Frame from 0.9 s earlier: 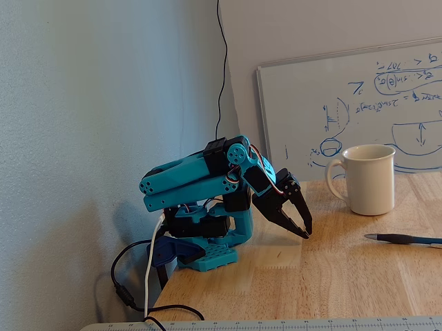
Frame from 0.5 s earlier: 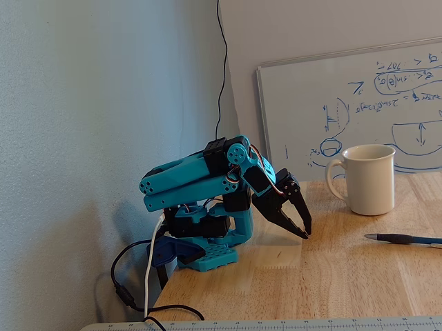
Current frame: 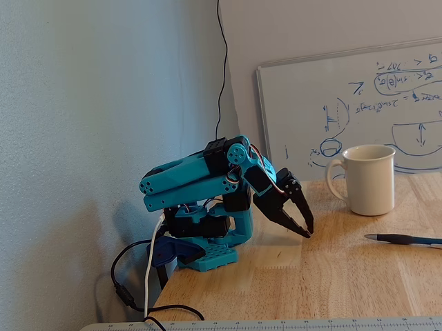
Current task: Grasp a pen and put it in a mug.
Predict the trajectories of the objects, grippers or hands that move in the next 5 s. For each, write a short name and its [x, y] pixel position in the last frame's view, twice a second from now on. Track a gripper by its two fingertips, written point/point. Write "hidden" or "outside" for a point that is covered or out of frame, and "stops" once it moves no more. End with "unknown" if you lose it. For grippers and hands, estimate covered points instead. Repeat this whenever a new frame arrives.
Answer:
blue and black pen: [409, 239] [409, 239] [409, 239] [409, 239] [409, 238] [410, 226] [413, 188] [404, 147] [394, 123] [382, 124] [370, 125]
gripper: [313, 235]/[313, 235] [342, 215]/[343, 215] [379, 200]/[388, 202] [395, 230]/[402, 239] [392, 239]/[399, 248] [392, 238]/[394, 241] [407, 190]/[410, 191] [407, 150]/[411, 145] [397, 119]/[397, 113] [387, 103]/[384, 100] [372, 97]/[370, 94]

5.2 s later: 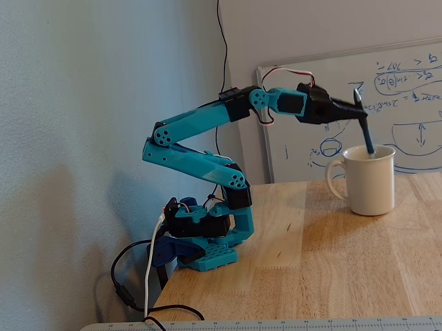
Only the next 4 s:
blue and black pen: [365, 126] [358, 161] [367, 165] [375, 165] [376, 168] stops
gripper: [367, 116]/[365, 114] [360, 149]/[357, 147] [358, 143]/[343, 131] [358, 144]/[359, 105] [361, 153]/[369, 114] [347, 178]/[348, 176] [309, 223]/[309, 223] [306, 234]/[306, 234] [306, 234]/[306, 234]

